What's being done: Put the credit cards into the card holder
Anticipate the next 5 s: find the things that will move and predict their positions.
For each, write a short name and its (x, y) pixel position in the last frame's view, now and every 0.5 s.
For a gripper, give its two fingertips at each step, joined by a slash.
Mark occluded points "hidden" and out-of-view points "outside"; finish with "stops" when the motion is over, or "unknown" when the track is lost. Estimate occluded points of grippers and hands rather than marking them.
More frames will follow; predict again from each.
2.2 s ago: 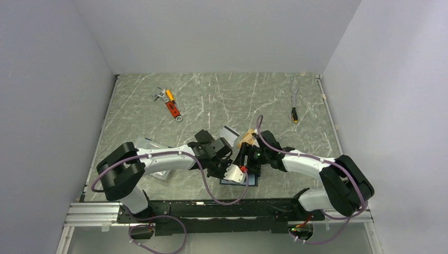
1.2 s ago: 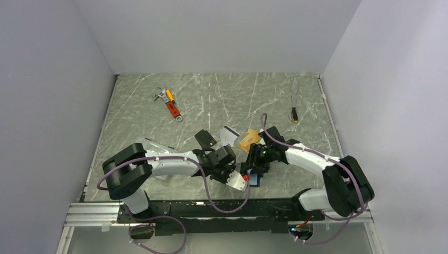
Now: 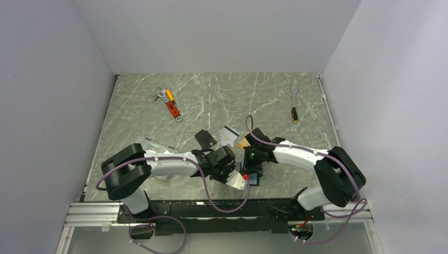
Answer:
blue card holder: (241, 174) (238, 172) (238, 171) (237, 169) (237, 169) (235, 168) (234, 167) (234, 165) (233, 162) stops
robot's left gripper: (225, 174)/(225, 174) (219, 171)/(219, 171) (217, 170)/(217, 170) (218, 169)/(218, 169) stops
robot's right gripper: (241, 173)/(242, 174) (244, 169)/(244, 169) (240, 172)/(240, 173) (235, 170)/(235, 170) (237, 158)/(247, 161) (248, 176)/(260, 182) (241, 170)/(250, 176) (246, 169)/(255, 174) (243, 165)/(250, 170) (242, 159)/(246, 163) (241, 160)/(247, 164)

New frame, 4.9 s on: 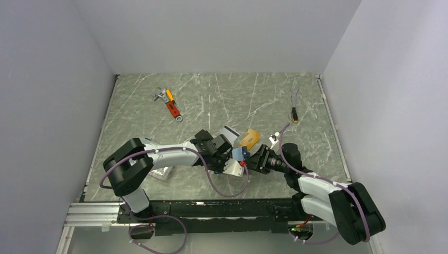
blue card holder: (232, 159) (231, 159) (228, 158) (227, 150) (224, 144) (221, 142) (219, 143) (224, 154) (229, 165) (232, 173) (232, 173)
robot's left gripper: (218, 166)/(218, 166) (218, 166)/(218, 166) (215, 151)/(215, 151) (200, 121)/(200, 121) (196, 120)/(196, 120) (212, 140)/(212, 140) (213, 148)/(213, 148) (220, 155)/(220, 155) (226, 165)/(226, 165) (225, 168)/(225, 168) (226, 169)/(226, 169)
robot's right gripper: (242, 162)/(247, 165) (238, 162)/(244, 165) (238, 159)/(238, 159) (237, 153)/(238, 152) (234, 145)/(235, 145) (230, 137)/(230, 137) (228, 142)/(229, 142) (232, 156)/(232, 156) (234, 171)/(236, 172) (237, 169)/(245, 170) (243, 163)/(248, 163)

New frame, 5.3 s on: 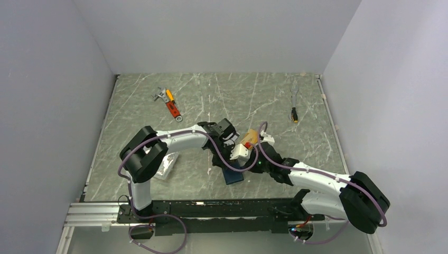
robot's right gripper: (246, 164)/(248, 164) (250, 162)/(256, 164) (250, 164)/(252, 165) (252, 163)/(254, 164) (253, 164)/(253, 164) (248, 162)/(248, 162) (240, 164)/(240, 164) (238, 166)/(238, 166) stops

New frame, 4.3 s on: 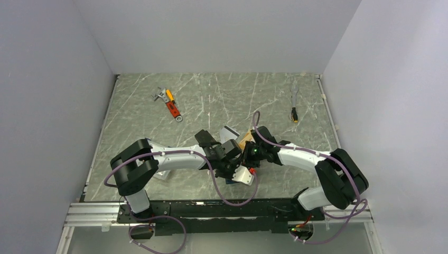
robot's right gripper: (237, 166)/(237, 166) (236, 166)/(237, 166) (236, 166)/(236, 166) (234, 160)/(241, 161) (238, 161)/(245, 162) (235, 165)/(241, 166) (237, 167)/(239, 167) (237, 168)/(237, 168) stops

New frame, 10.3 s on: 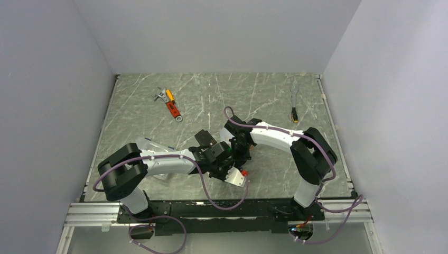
robot's left gripper: (225, 173)/(225, 173) (224, 173)/(224, 173) (220, 171)/(220, 171) (216, 165)/(216, 165) (206, 160)/(206, 160) (190, 150)/(190, 150) (178, 134)/(178, 134) (159, 130)/(160, 131) (153, 129)/(155, 131) (153, 132)/(154, 134) (154, 135)/(155, 137)

